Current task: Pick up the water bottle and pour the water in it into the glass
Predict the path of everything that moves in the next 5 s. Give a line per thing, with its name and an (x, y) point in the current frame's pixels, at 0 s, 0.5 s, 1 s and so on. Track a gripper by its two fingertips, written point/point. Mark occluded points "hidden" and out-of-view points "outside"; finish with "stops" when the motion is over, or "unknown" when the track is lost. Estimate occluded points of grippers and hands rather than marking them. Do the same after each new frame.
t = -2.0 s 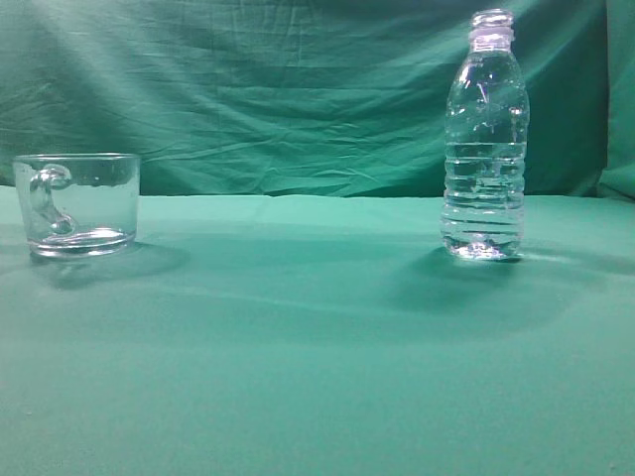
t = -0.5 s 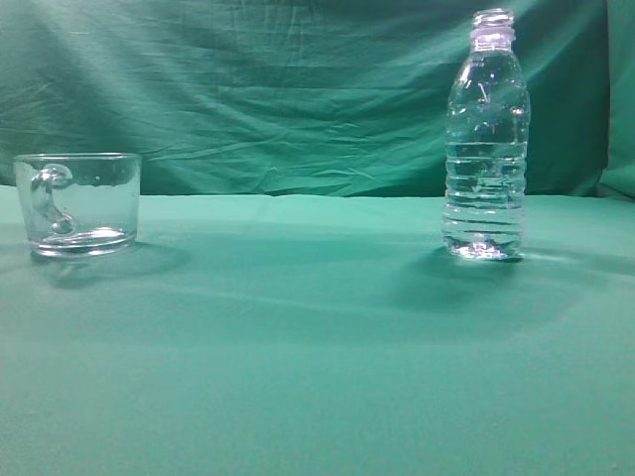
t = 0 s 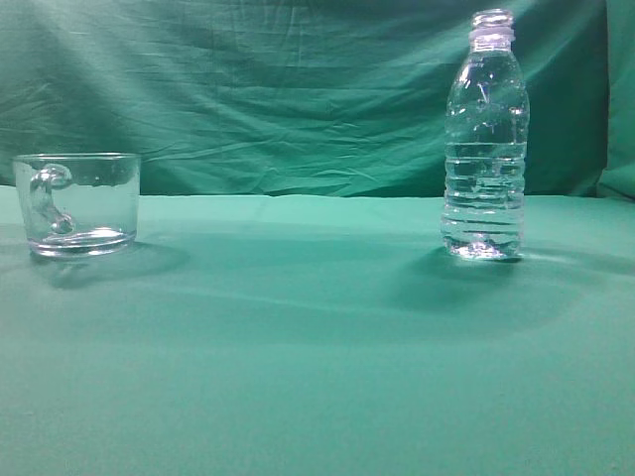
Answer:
clear plastic water bottle: (486, 141) (486, 141) (486, 141) (482, 140) (479, 140) (444, 71) (375, 28) (240, 51) (205, 107) (197, 116) (202, 112)
robot's right gripper: outside (600, 16)/(633, 27) (477, 133)/(555, 144) (440, 177)/(499, 184) (450, 193)/(487, 194) (442, 168)/(476, 168) (361, 59)/(387, 55) (236, 89)/(257, 72) (228, 163)/(236, 137) (229, 158)/(228, 129) (238, 148)/(232, 119)

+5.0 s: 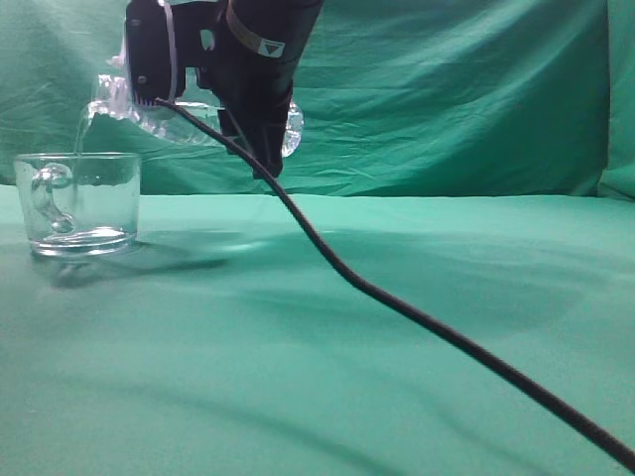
clear plastic water bottle: (202, 112) (212, 110) (218, 110) (220, 110) (222, 109) (223, 109) (285, 57) (349, 2) (479, 0) (513, 56) (503, 113)
robot's right gripper: (238, 148)/(232, 119) (248, 145)/(241, 116) (255, 142)/(248, 113) (261, 140)/(253, 111) (261, 140)/(253, 111) (256, 146)/(253, 117) (237, 129)/(261, 112) outside (459, 31)/(482, 39) (485, 124)/(507, 127) (471, 194)/(492, 193)

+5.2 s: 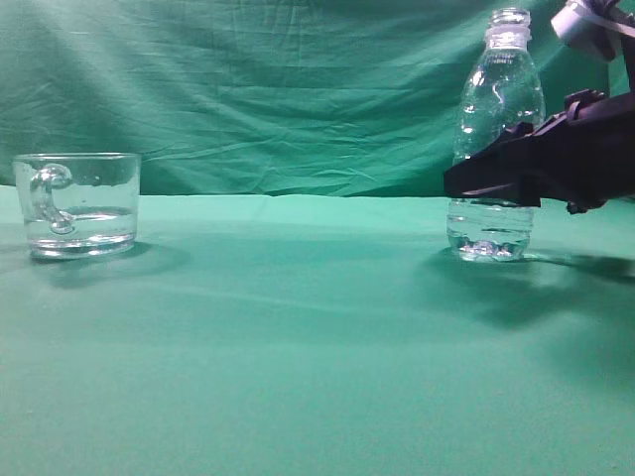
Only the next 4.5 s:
robot's right gripper: (466, 191)/(497, 191) (459, 89)/(510, 100) outside outside stops

